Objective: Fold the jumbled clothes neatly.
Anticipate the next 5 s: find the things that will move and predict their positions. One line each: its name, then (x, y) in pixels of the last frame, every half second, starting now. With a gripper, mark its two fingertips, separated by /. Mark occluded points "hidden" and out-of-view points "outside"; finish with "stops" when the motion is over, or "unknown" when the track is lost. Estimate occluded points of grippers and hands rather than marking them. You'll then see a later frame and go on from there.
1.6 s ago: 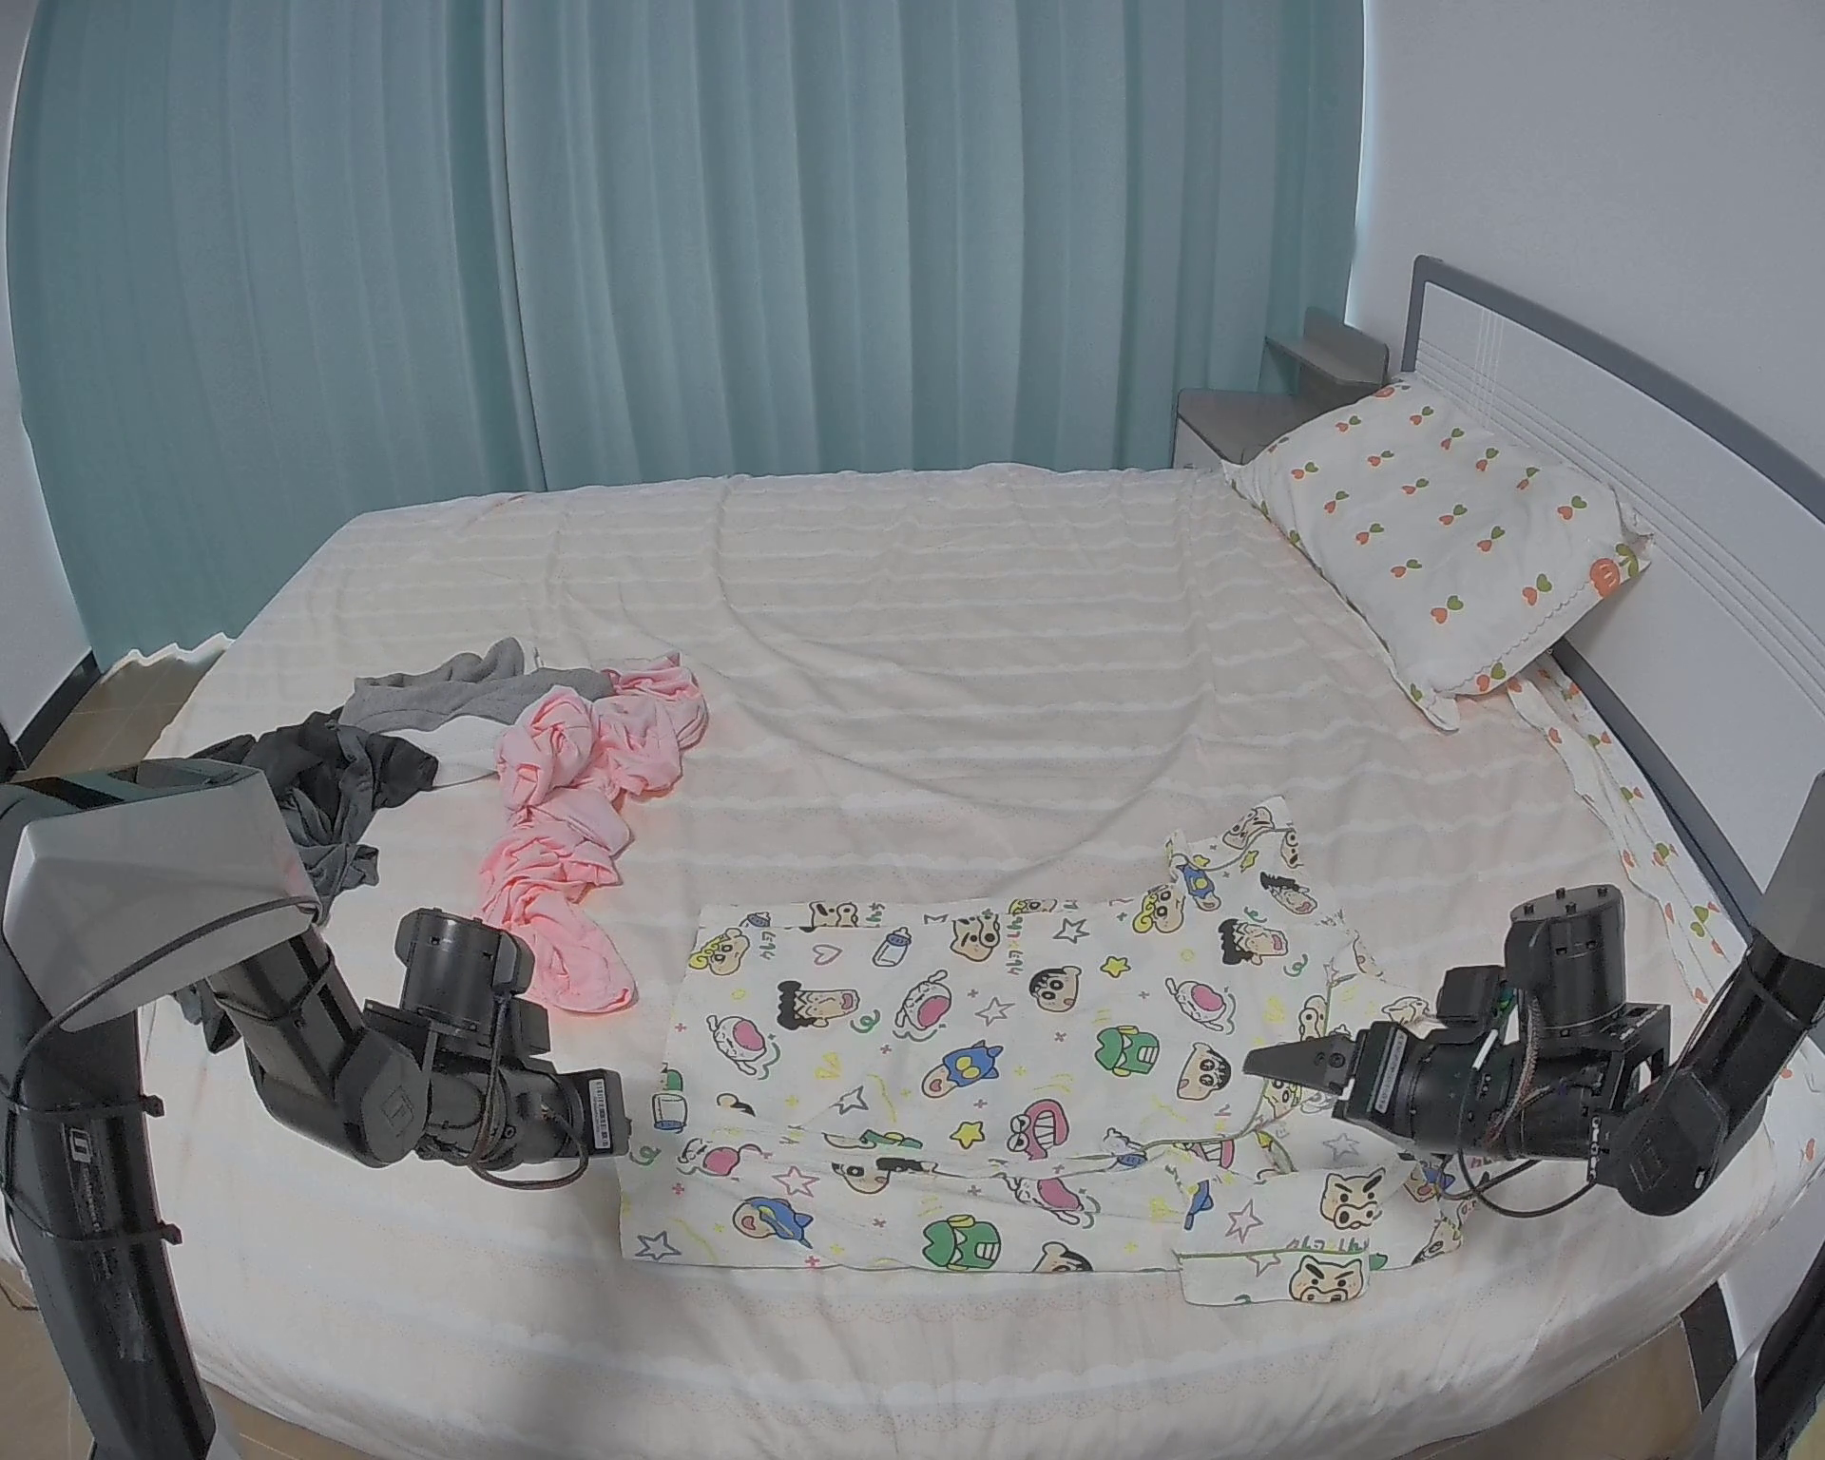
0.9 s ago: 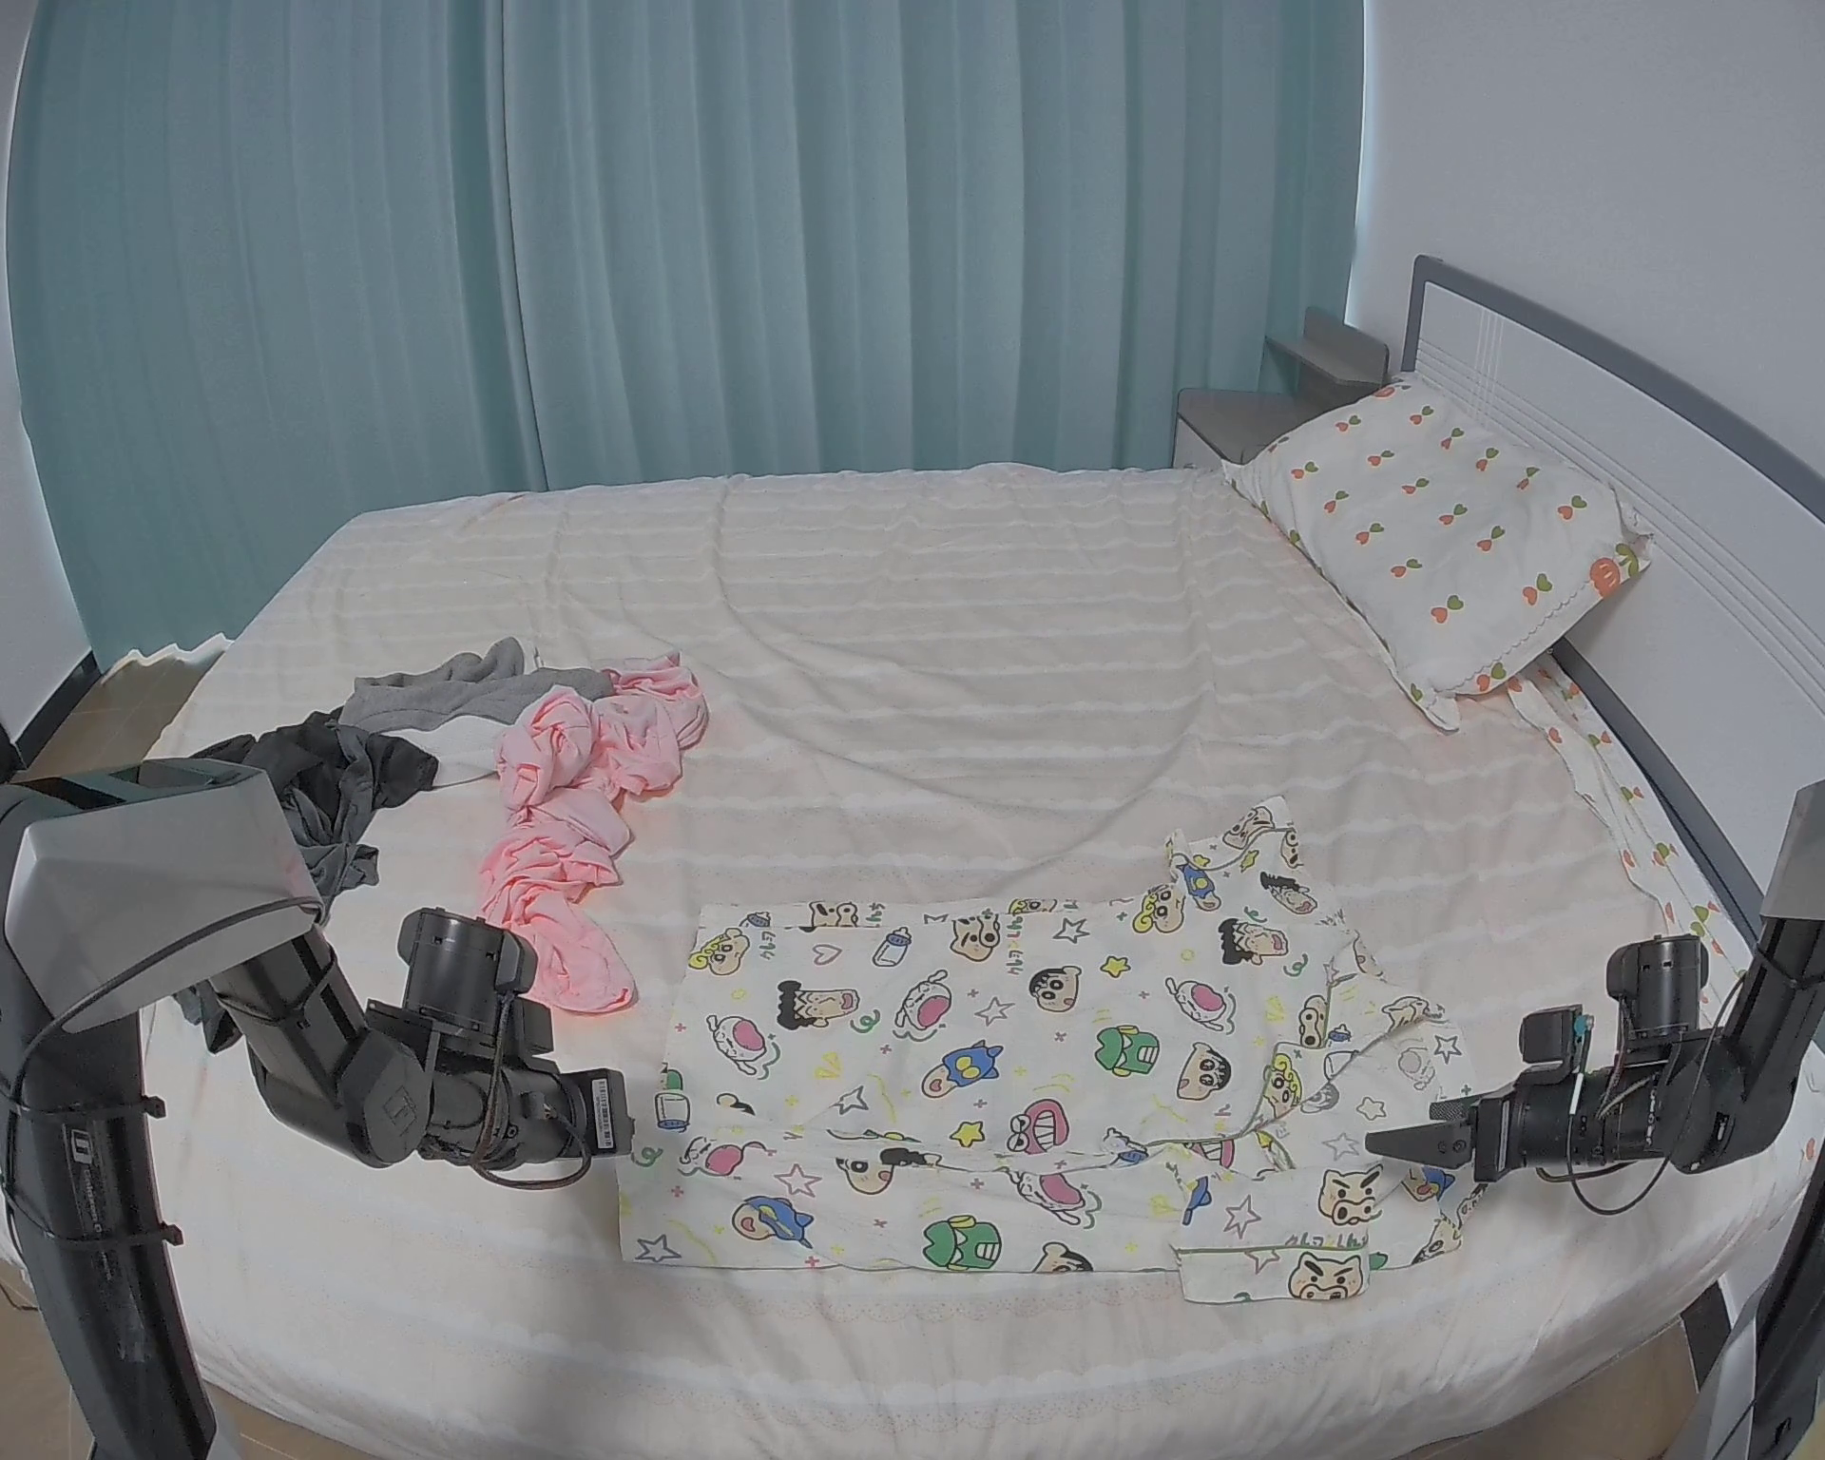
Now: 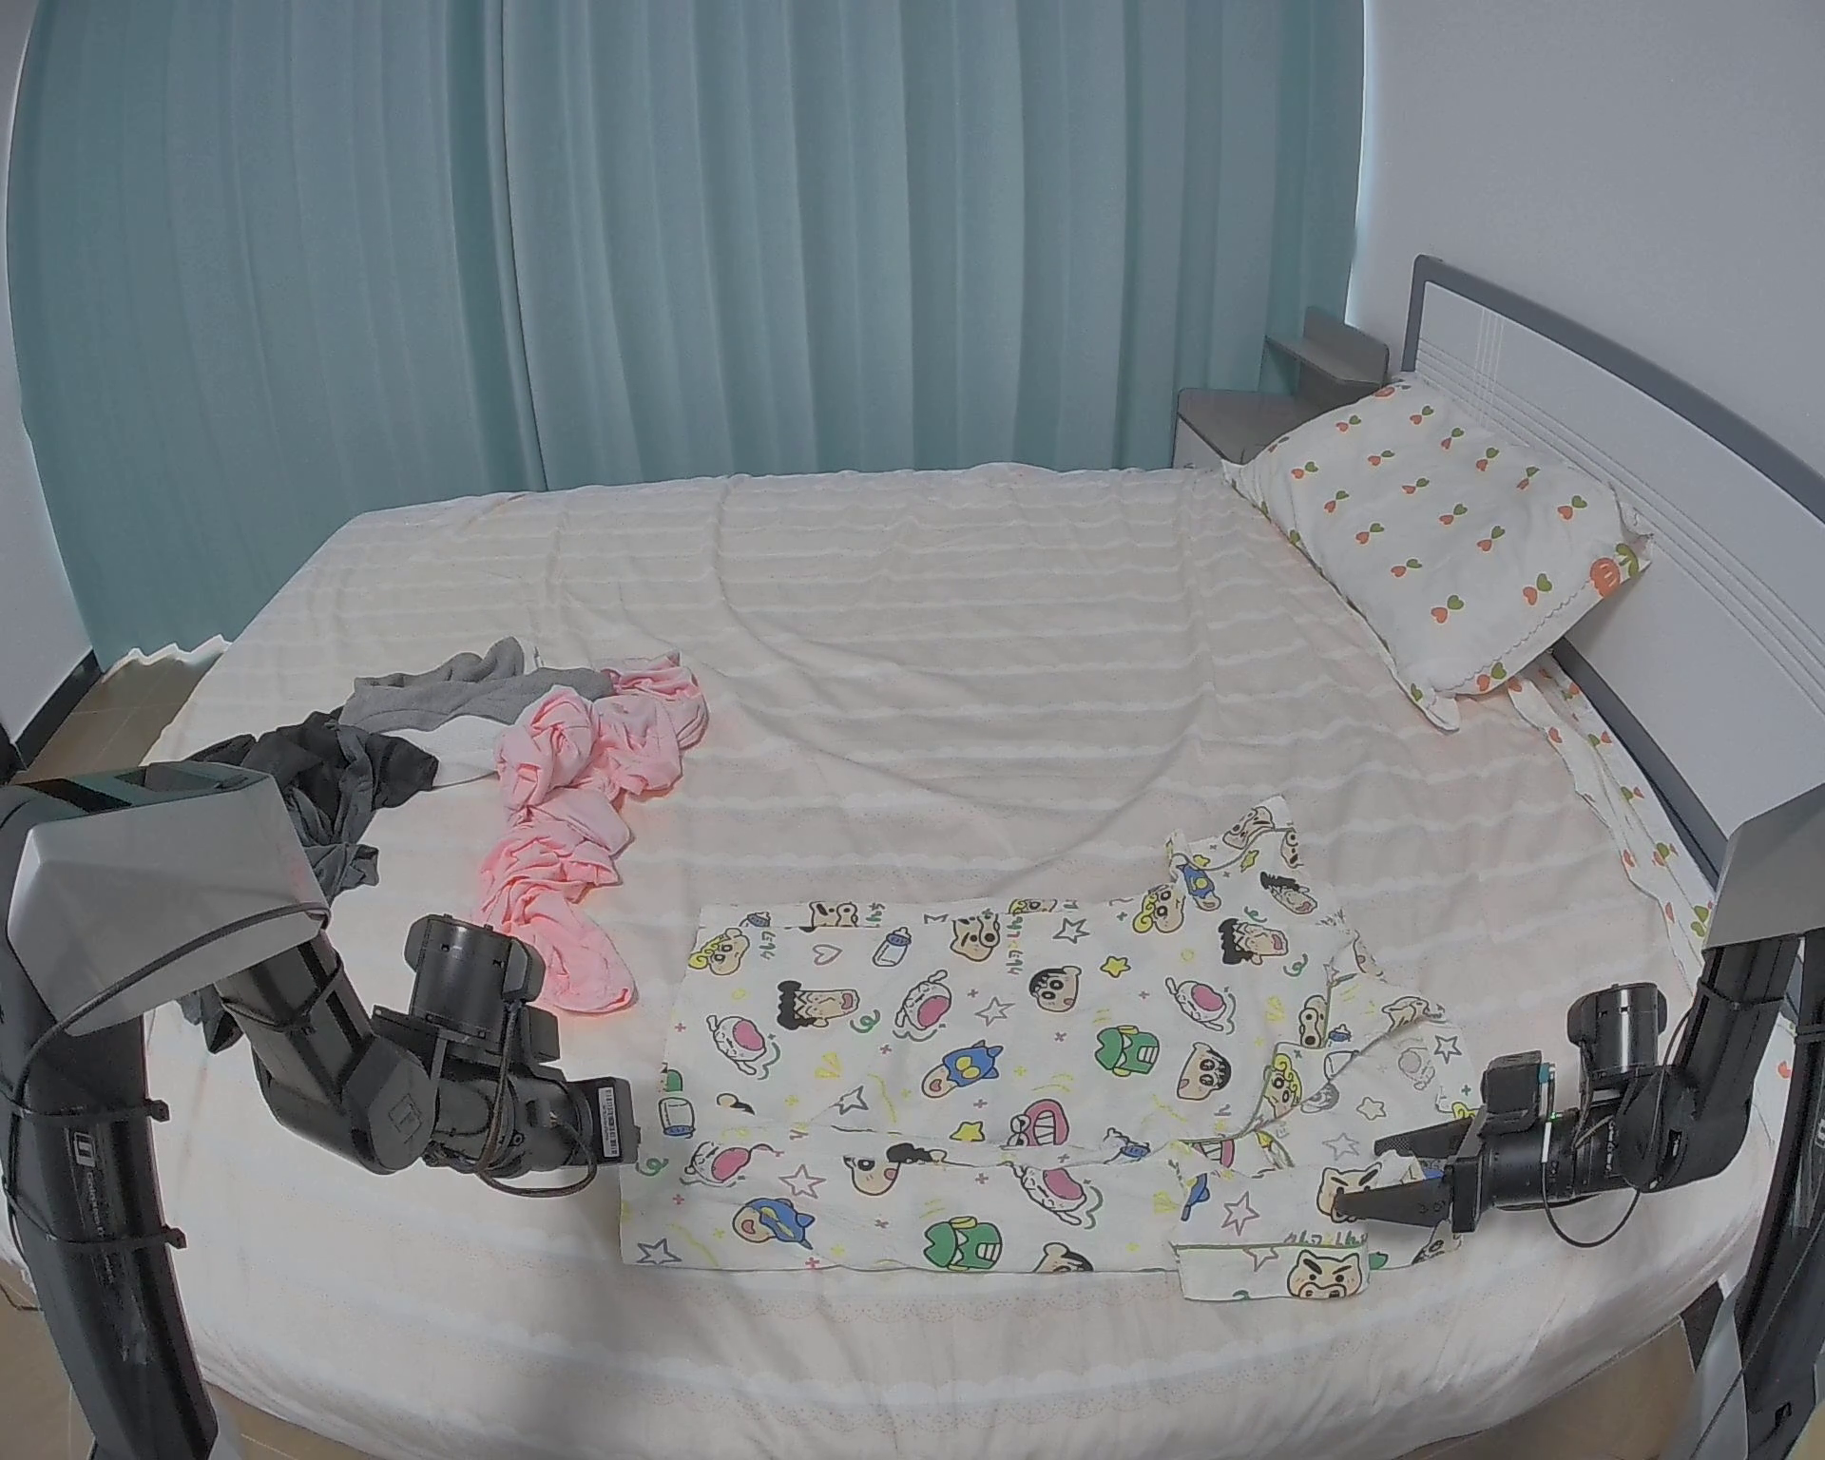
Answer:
robot's left gripper: (630, 1138)/(635, 1137) (634, 1138)/(639, 1138) (637, 1143)/(642, 1142) (640, 1145)/(645, 1144) (643, 1142)/(648, 1142) (641, 1144)/(647, 1143) (625, 1129)/(629, 1128) (600, 1127)/(666, 1116) (566, 1139)/(677, 1104) (575, 1124)/(687, 1089) (570, 1016)/(675, 971)
robot's right gripper: (1332, 1204)/(1373, 1152) (1329, 1199)/(1332, 1196) (1342, 1183)/(1344, 1181) (1351, 1106)/(1352, 1105) (1354, 1096)/(1356, 1095) (1358, 1107)/(1363, 1105) (1364, 1090)/(1408, 1067) (1374, 1091)/(1418, 1067) (1395, 1087)/(1440, 1061) (1396, 1079)/(1442, 1052) (1377, 1028)/(1423, 1037)

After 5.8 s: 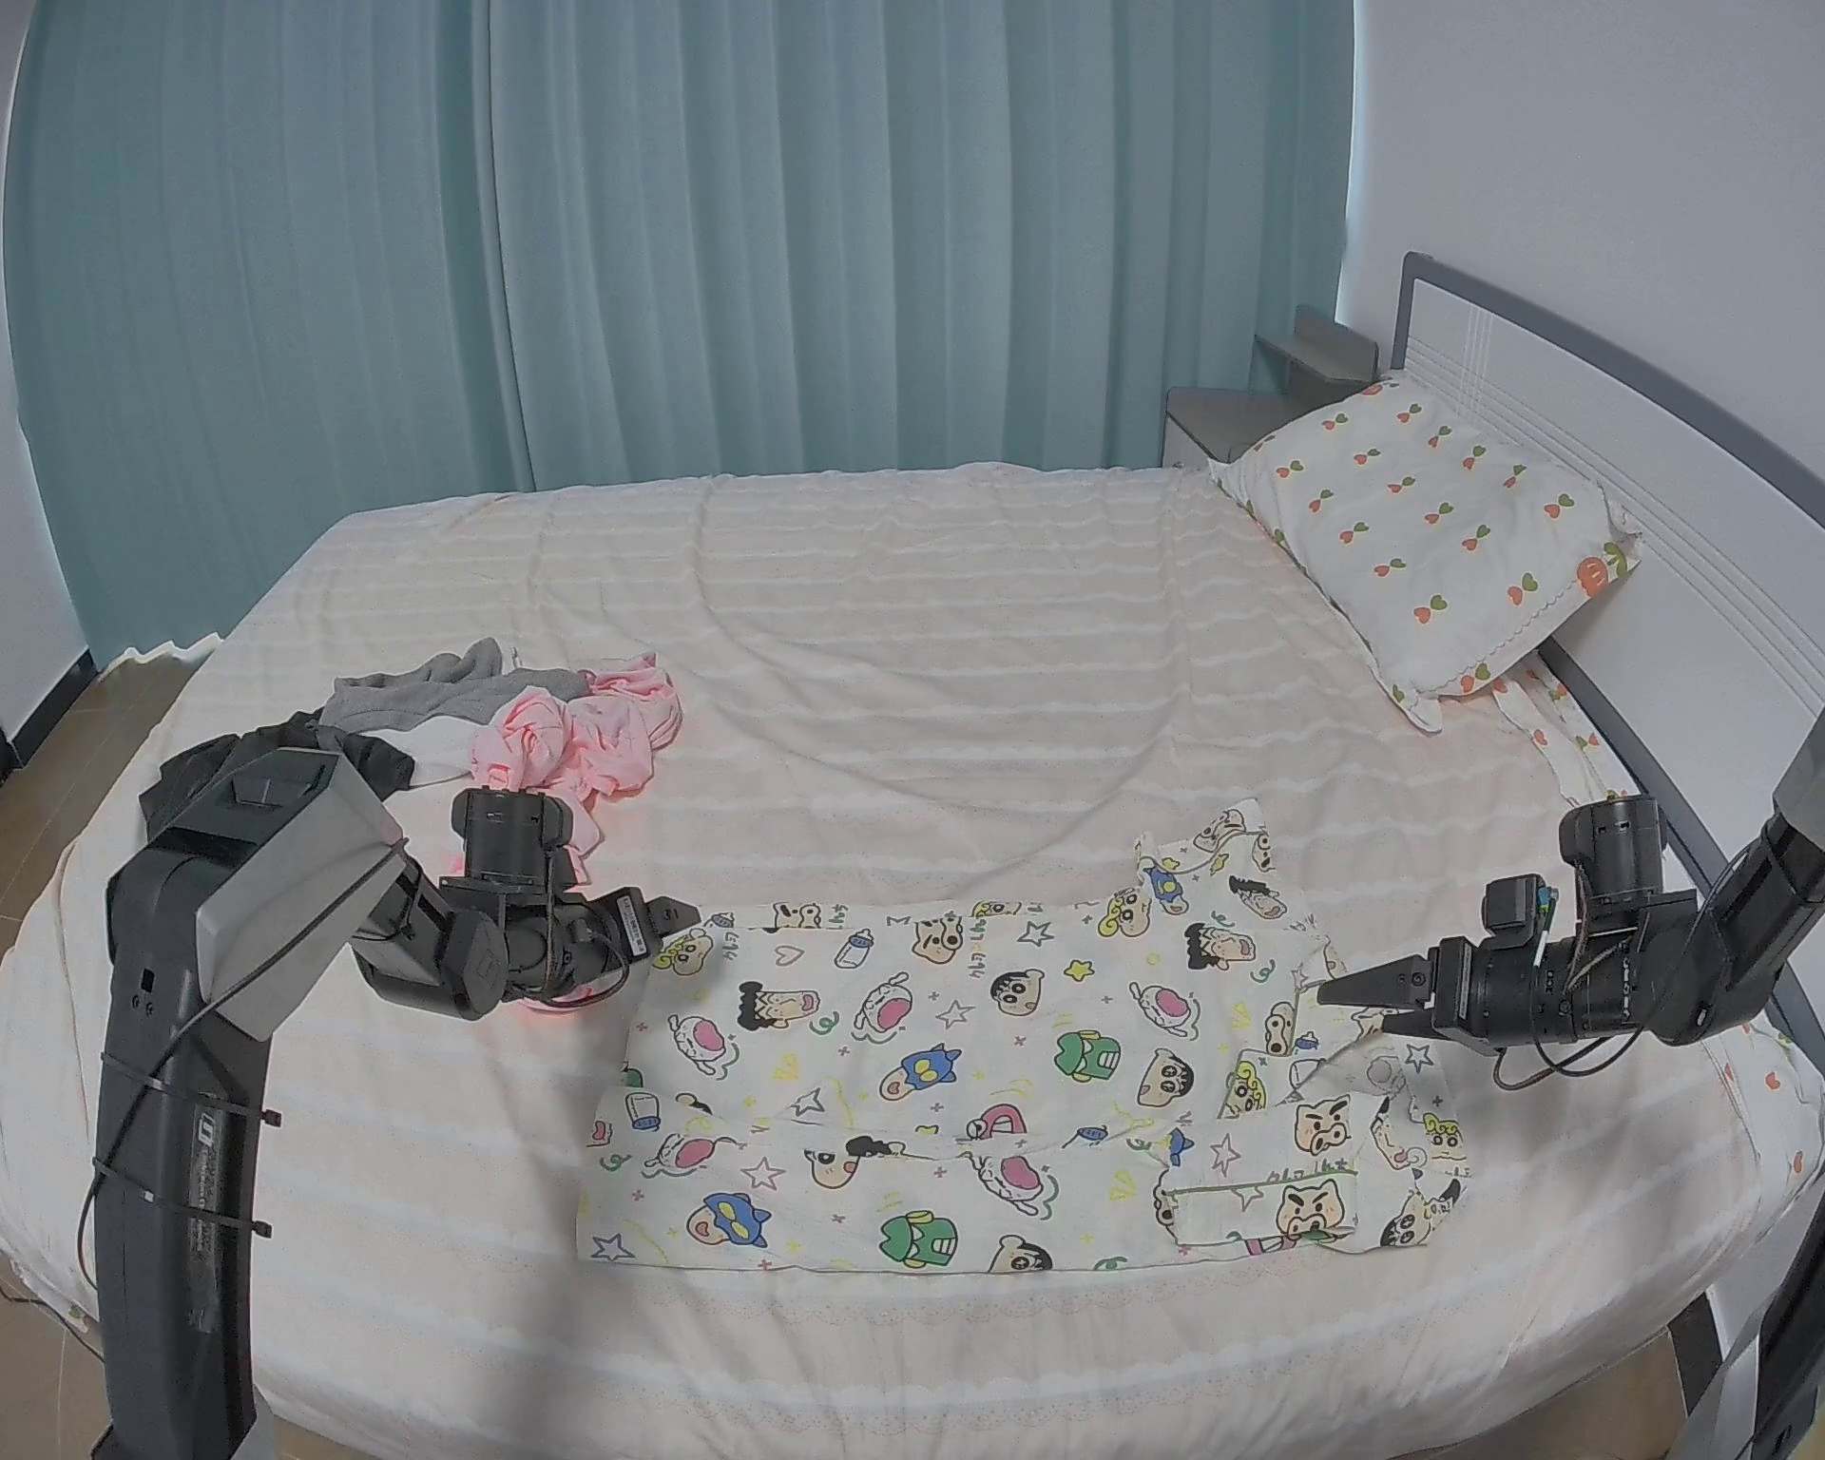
robot's left gripper: (602, 962)/(696, 925) (661, 956)/(755, 921) (648, 960)/(743, 925) (682, 961)/(725, 947) (683, 933)/(687, 931) (676, 923)/(681, 922) (707, 925)/(712, 923) (702, 915)/(707, 913) (694, 911)/(699, 909) (656, 897)/(662, 895) (646, 906)/(652, 904)
robot's right gripper: (1318, 994)/(1381, 1024) (1299, 984)/(1363, 1012) (1288, 962)/(1352, 994) (1269, 951)/(1334, 981) (1280, 872)/(1354, 908) (1269, 836)/(1344, 877) (1260, 863)/(1334, 904) (1197, 885)/(1271, 919) (1240, 900)/(1243, 902) (1261, 878)/(1264, 880) (1274, 872)/(1276, 874)

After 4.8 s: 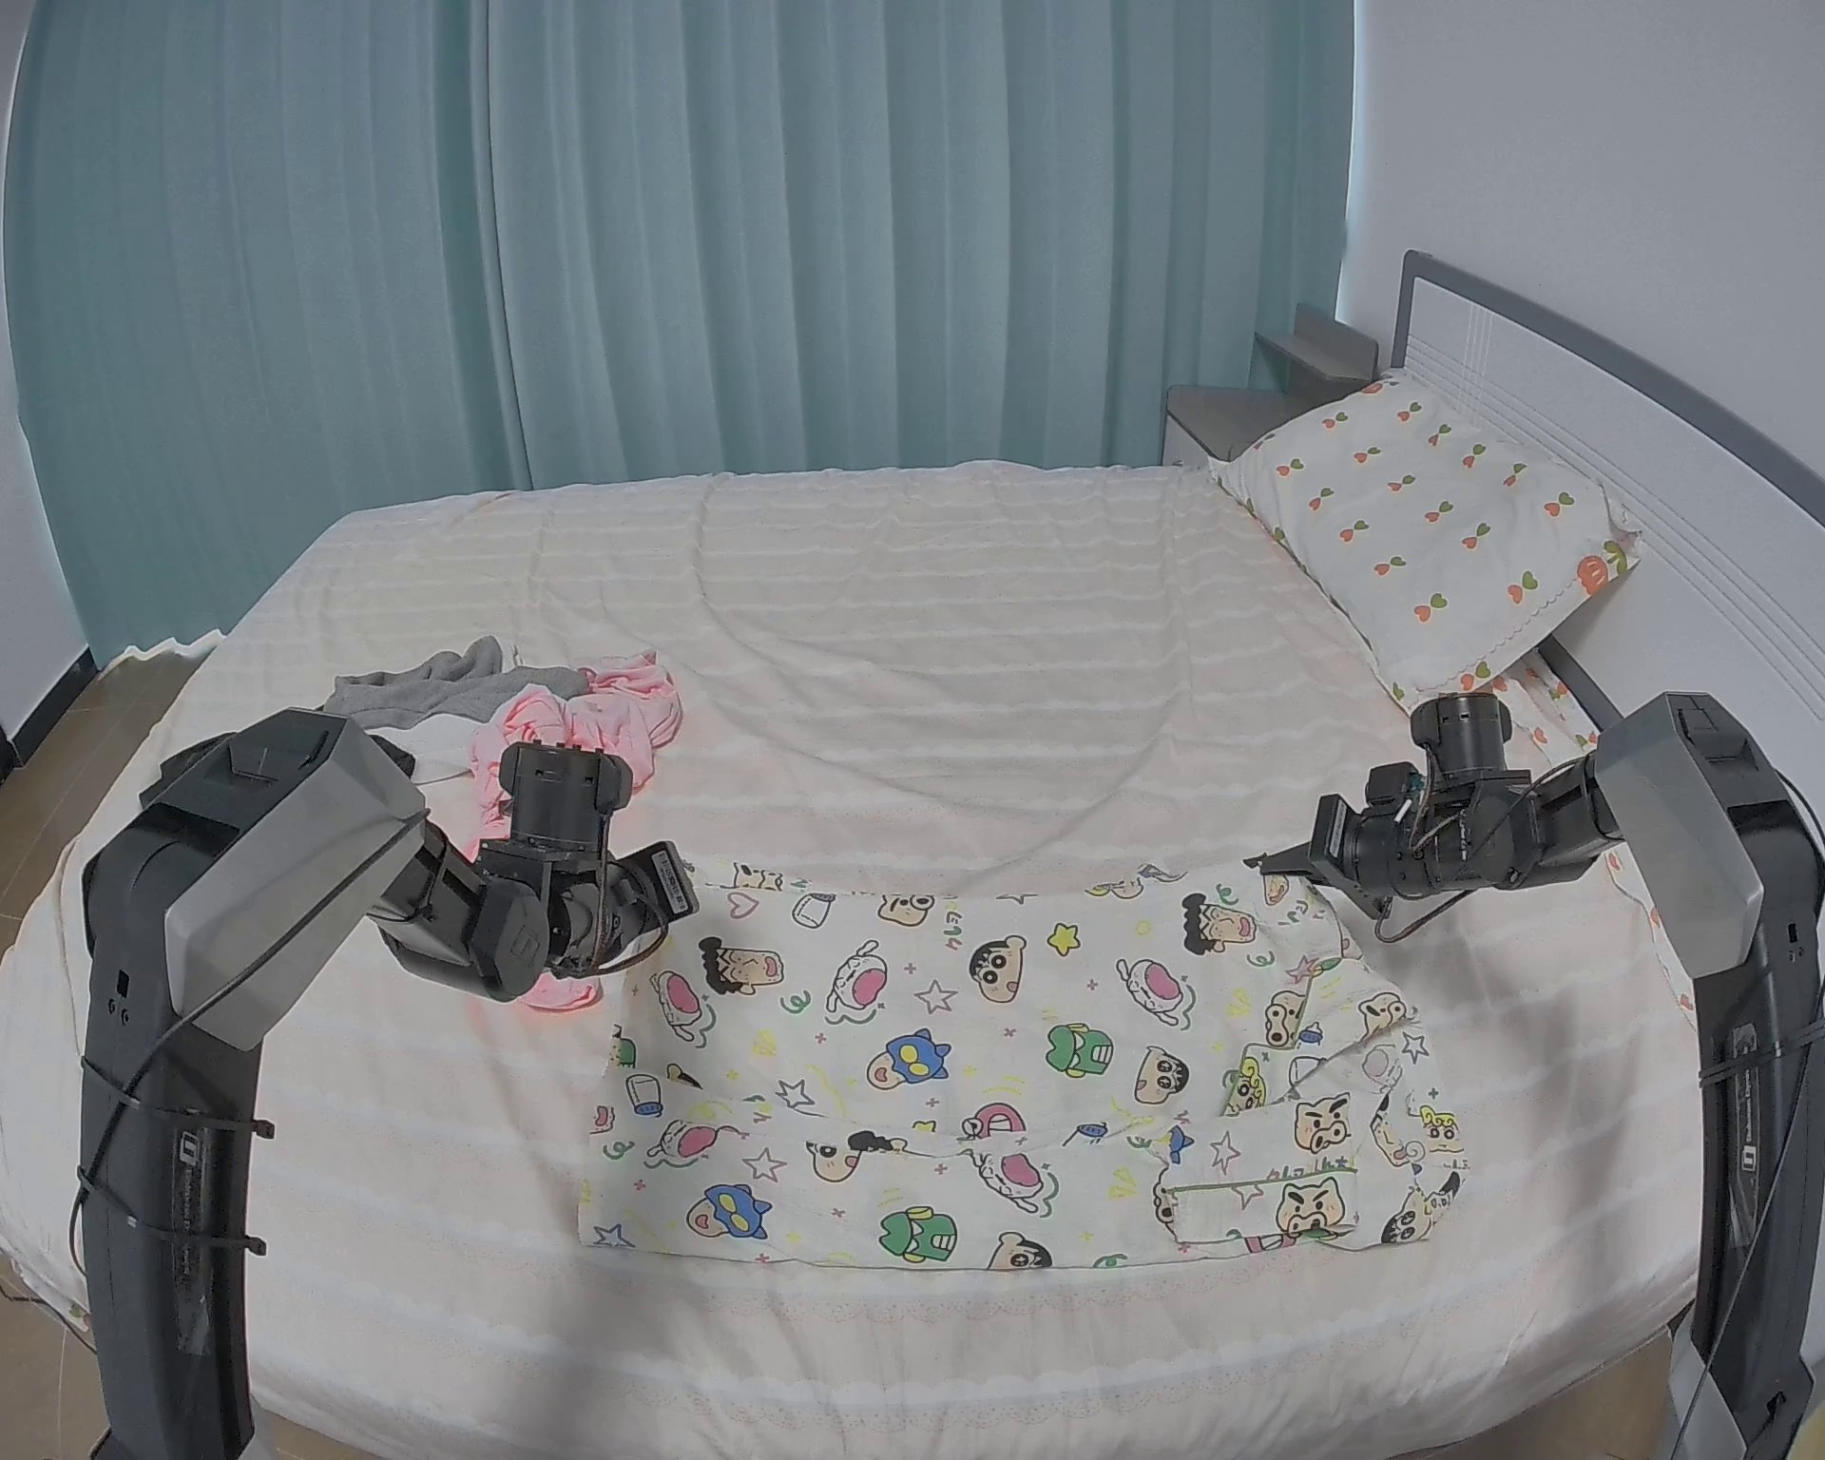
white cartoon-print shirt: (1012, 1067) (1012, 1072) (1015, 1101) (1025, 1121) (1033, 1140) stops
robot's left gripper: (648, 901)/(654, 898) (640, 912)/(646, 910) (638, 969)/(643, 967) (638, 1017)/(643, 1016) (649, 1100)/(655, 1099) (621, 1139)/(685, 1125) (563, 1155)/(678, 1125) (520, 1114)/(618, 1052) (494, 1092)/(583, 1017) (491, 1102)/(581, 1028) (523, 1088)/(621, 1023)
robot's right gripper: (1268, 868)/(1270, 870) (1294, 885)/(1296, 887) (1320, 940)/(1322, 941) (1333, 996)/(1335, 996) (1345, 1051)/(1347, 1051) (1344, 1071)/(1364, 1071) (1394, 1024)/(1450, 1031) (1311, 962)/(1374, 984) (1215, 1034)/(1300, 1046) (1246, 1057)/(1331, 1072) (1317, 1035)/(1398, 1054)

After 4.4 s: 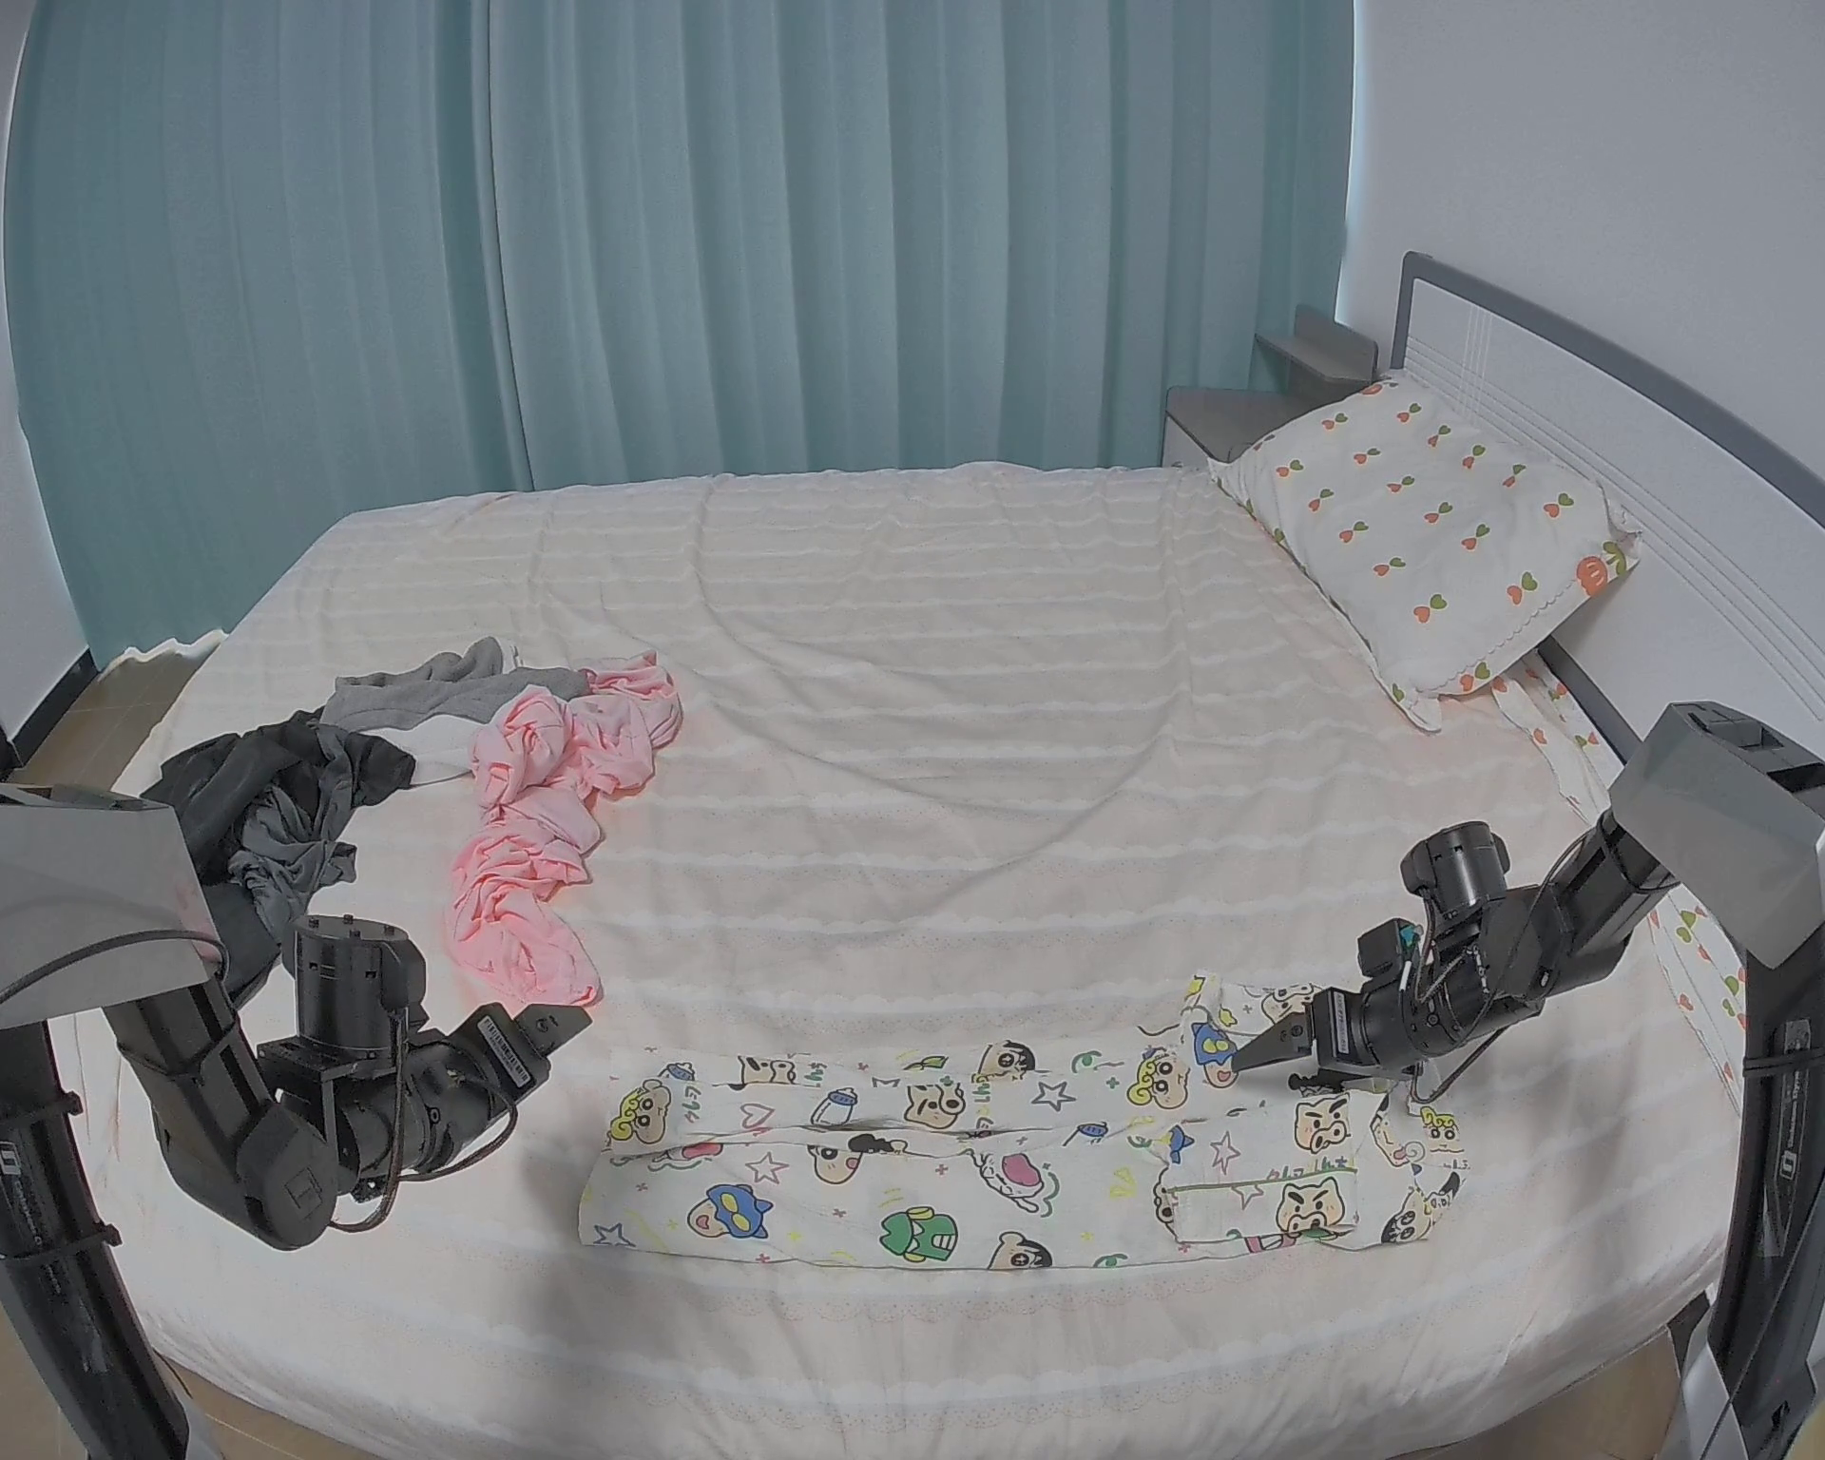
white cartoon-print shirt: (1038, 1146) (1038, 1146) (1038, 1146) (1038, 1146) (1038, 1146) (1036, 1146) (1012, 1143) (940, 1139) (816, 1134) (731, 1129) (767, 1126)
robot's left gripper: (492, 1100)/(581, 1026) (509, 1084)/(603, 1016) (541, 1124)/(659, 1101) (570, 1123)/(691, 1126) (602, 1137)/(723, 1153) (671, 1146)/(684, 1148) (644, 1130)/(652, 1131) (543, 1100)/(551, 1100) (402, 1062)/(409, 1059) (308, 1016)/(314, 1012) (477, 988)/(486, 985)
robot's right gripper: (1239, 1063)/(1324, 1077) (1303, 1033)/(1385, 1053) (1341, 1022)/(1416, 1045) (1341, 1036)/(1414, 1060) stops

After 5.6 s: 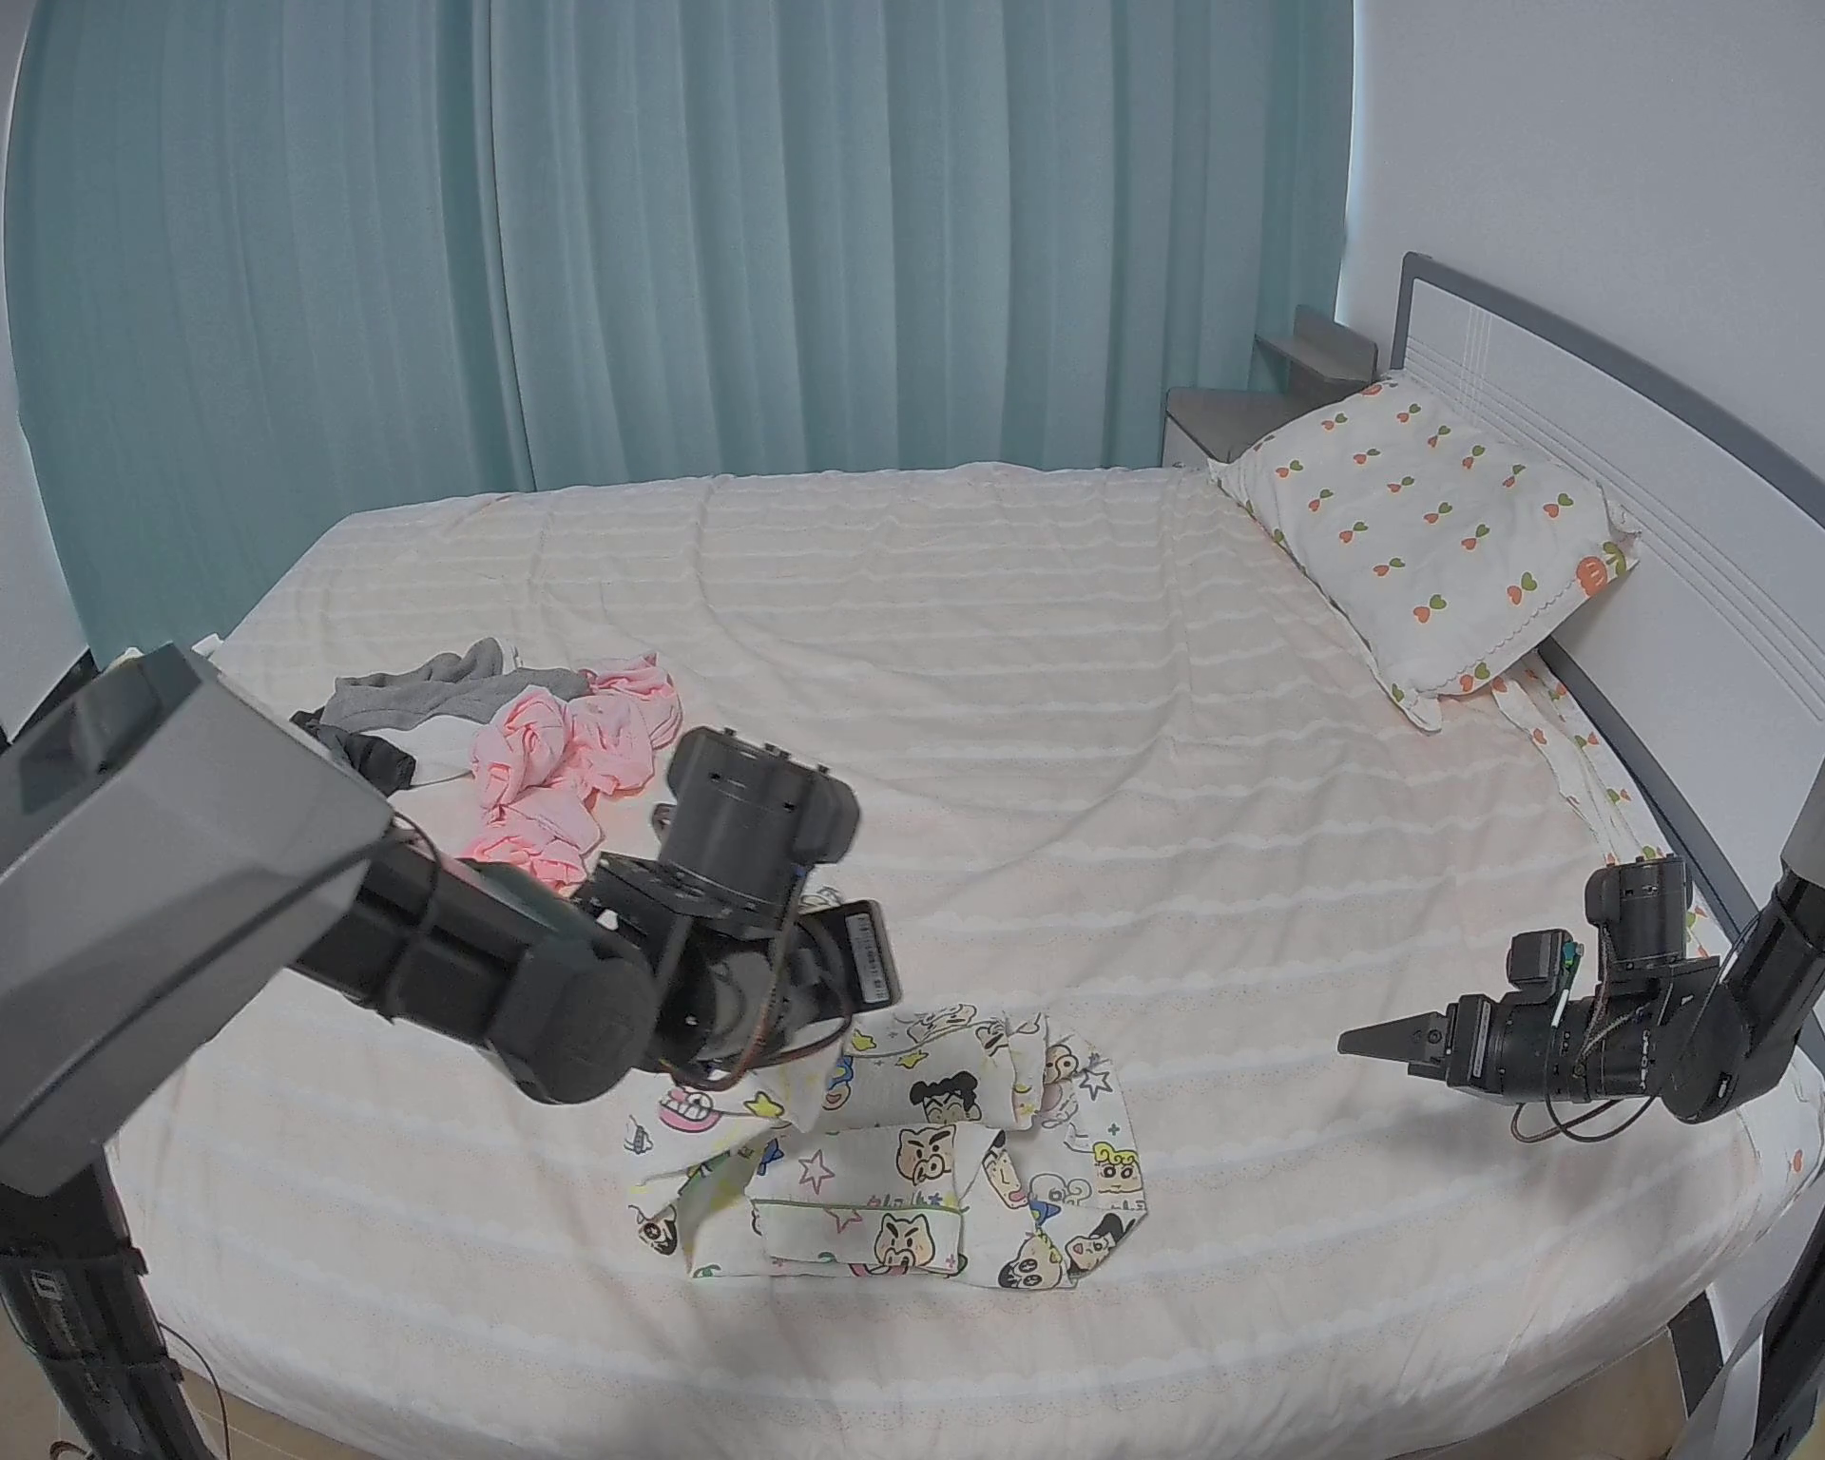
white cartoon-print shirt: (875, 1126) (888, 1132) (901, 1137) (909, 1124) (916, 1107) (942, 1103) (981, 1108) (1021, 1112) (1027, 1114) stops
robot's left gripper: (846, 970)/(857, 968) (877, 1015)/(981, 988) (813, 1042)/(967, 1002) (688, 1080)/(829, 1018) (646, 1054)/(764, 970) (631, 1061)/(739, 972) (622, 1096)/(714, 1006) (602, 1123)/(692, 1035) (598, 1132)/(688, 1044) stops
robot's right gripper: (1343, 1042)/(1411, 1066) (1340, 1044)/(1408, 1068) (1339, 1049)/(1407, 1072) (1321, 1067)/(1391, 1087) (1295, 1067)/(1367, 1083) (1203, 1056)/(1285, 1069) (1152, 1116)/(1240, 1122) (1139, 1133)/(1193, 1134) (1193, 1123)/(1197, 1124) (1233, 1117)/(1237, 1118) (1250, 1159)/(1259, 1161)

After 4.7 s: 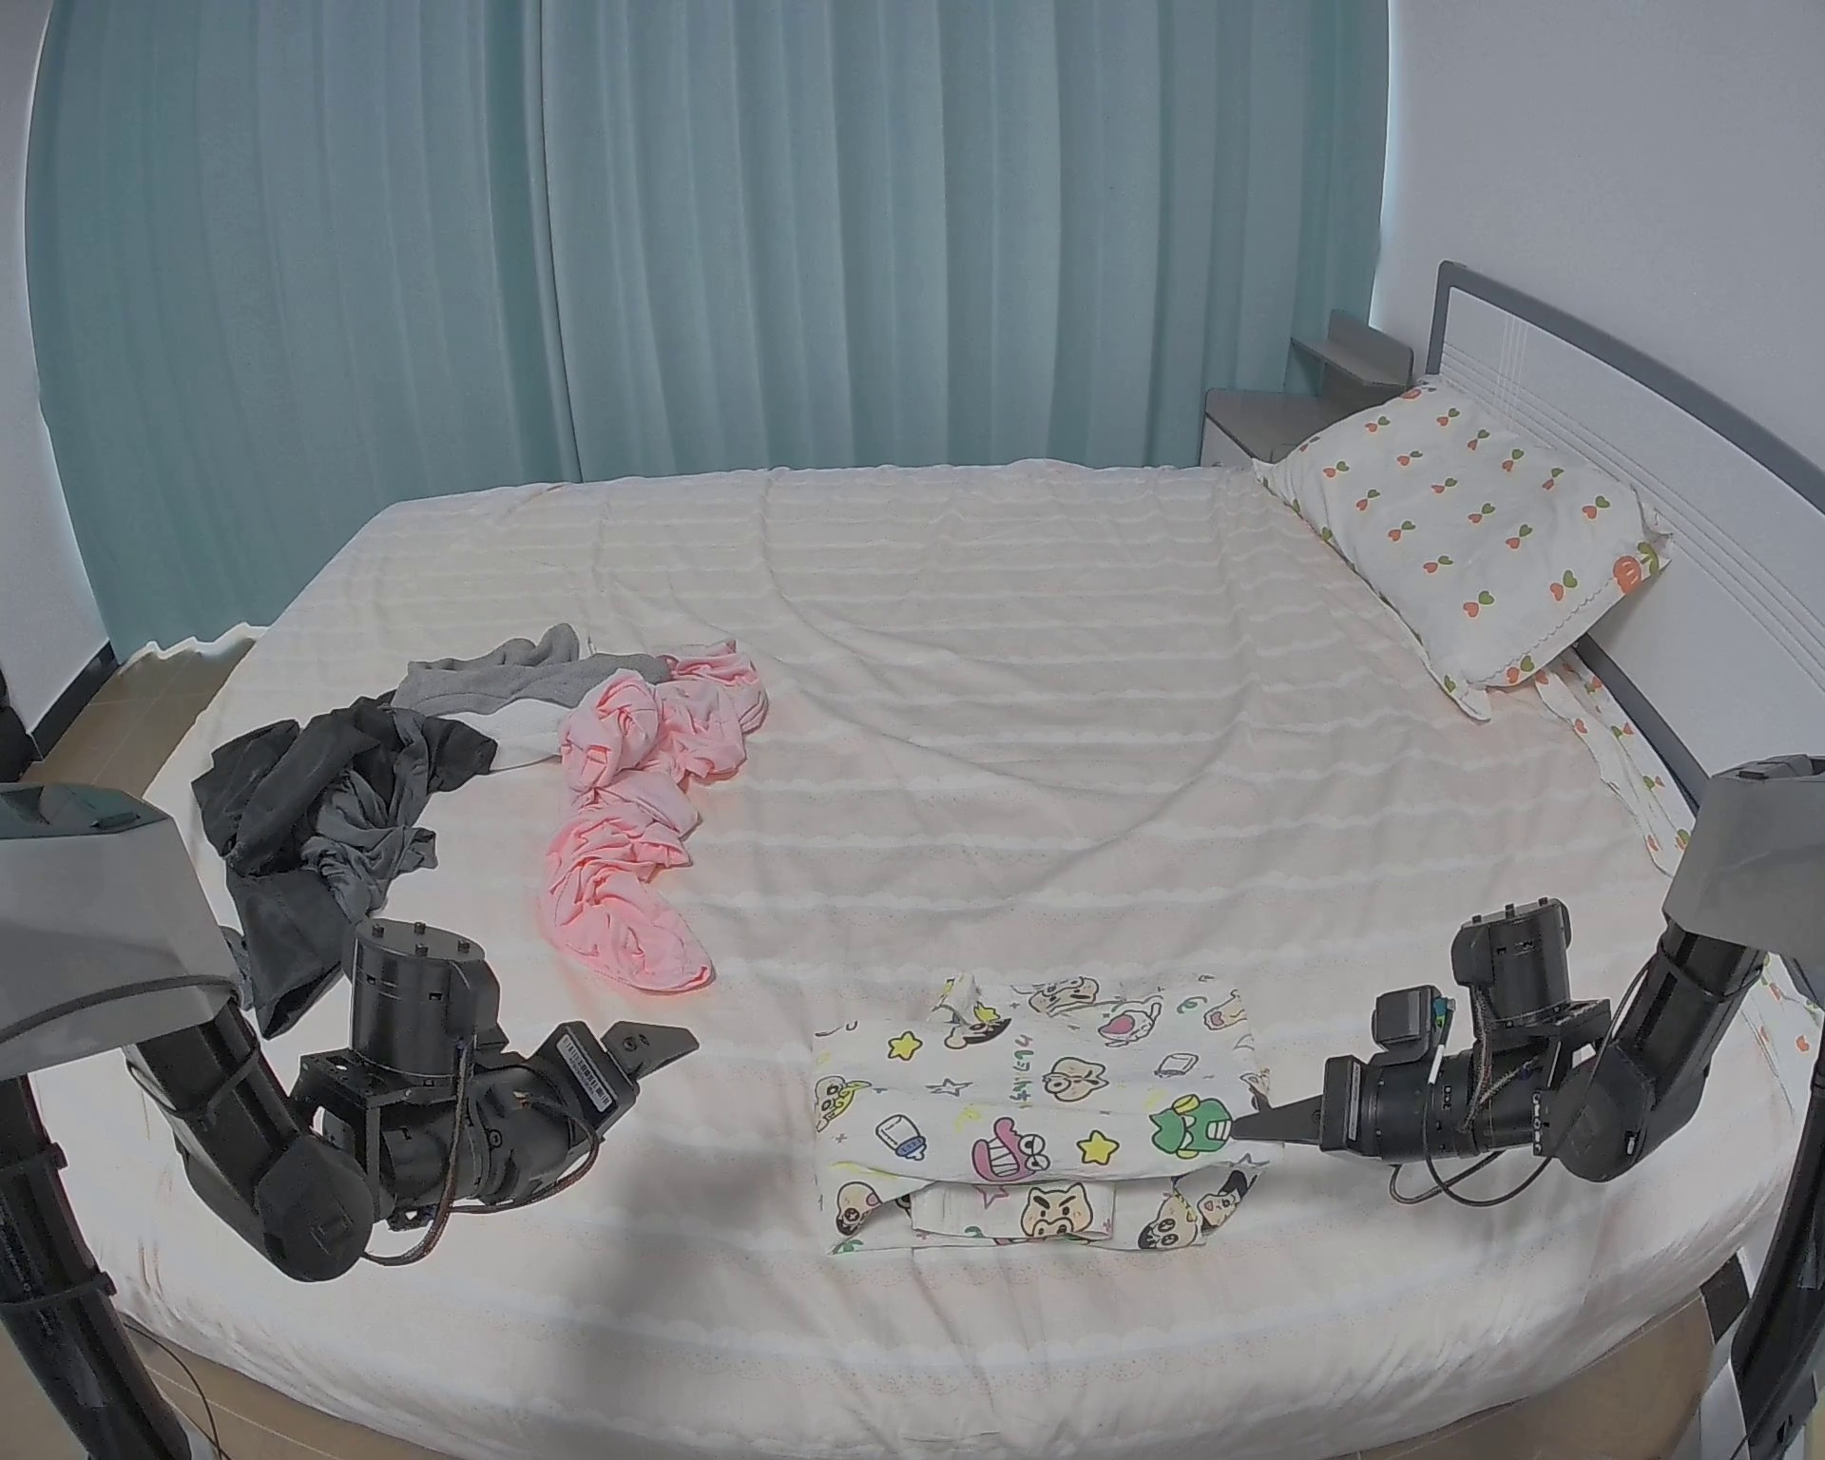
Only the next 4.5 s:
white cartoon-print shirt: (1038, 1115) (1038, 1118) (1038, 1118) (1038, 1118) (1041, 1114) (1047, 1107) (1049, 1110) (1047, 1121) (1050, 1153) (1054, 1185)
robot's left gripper: (598, 1135)/(688, 1047) (600, 1139)/(690, 1052) (603, 1139)/(693, 1052) (607, 1148)/(698, 1063) (606, 1153)/(698, 1069) (606, 1154)/(697, 1069) (608, 1155)/(700, 1071) (645, 1145)/(733, 1055) (645, 1149)/(732, 1059) (668, 1149)/(758, 1064)
robot's right gripper: (1237, 1133)/(1241, 1134) (1233, 1147)/(1294, 1152) (1201, 1007)/(1278, 1030) (1165, 1016)/(1237, 1034) (1208, 1004)/(1211, 1006) (1231, 955)/(1235, 957) (1228, 976)/(1257, 990) (1217, 977)/(1293, 1015) stops

